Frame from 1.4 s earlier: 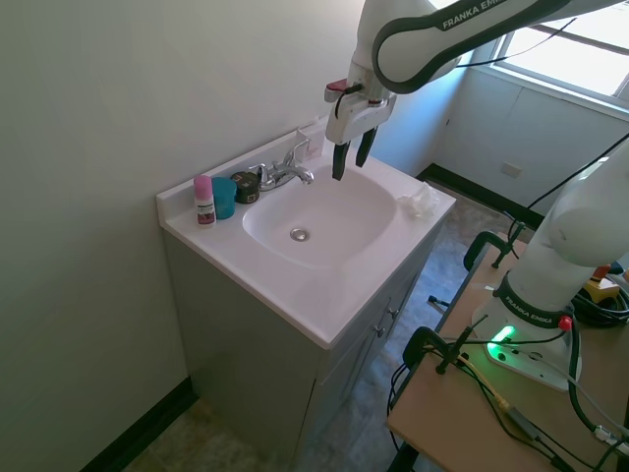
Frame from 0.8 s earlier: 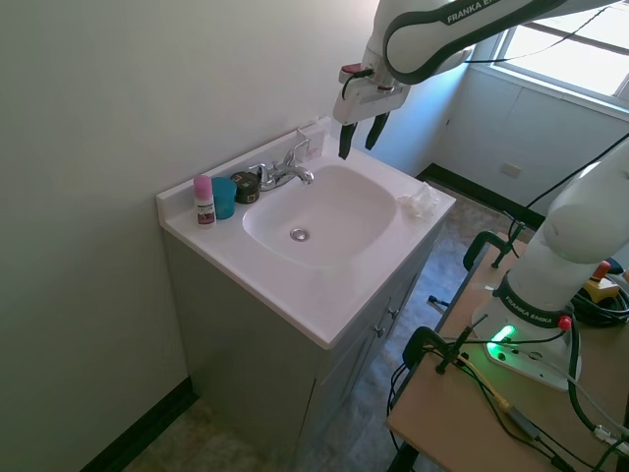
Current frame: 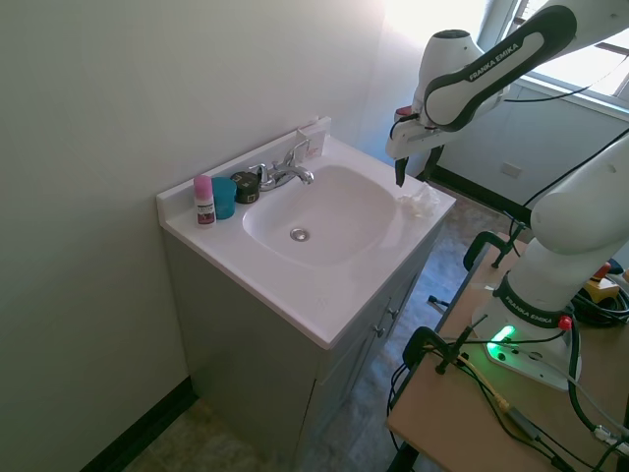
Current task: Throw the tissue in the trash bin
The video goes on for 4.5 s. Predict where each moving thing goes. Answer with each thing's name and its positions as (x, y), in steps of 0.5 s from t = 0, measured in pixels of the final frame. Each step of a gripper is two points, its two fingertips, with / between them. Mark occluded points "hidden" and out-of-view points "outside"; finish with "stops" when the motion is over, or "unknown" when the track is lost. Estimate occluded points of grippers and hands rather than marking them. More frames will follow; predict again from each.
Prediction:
crumpled white tissue: (420, 202) (420, 202) (420, 200) (420, 199) (419, 194) (409, 166) (398, 139) hidden hidden hidden
robot gripper: (400, 186)/(426, 178) (408, 204)/(434, 195) (411, 202)/(431, 195) (414, 199)/(428, 194) (415, 192)/(423, 189) (406, 162)/(413, 162) (397, 133)/(402, 136) (390, 140)/(400, 142) (384, 147)/(397, 149) (378, 153)/(395, 154)

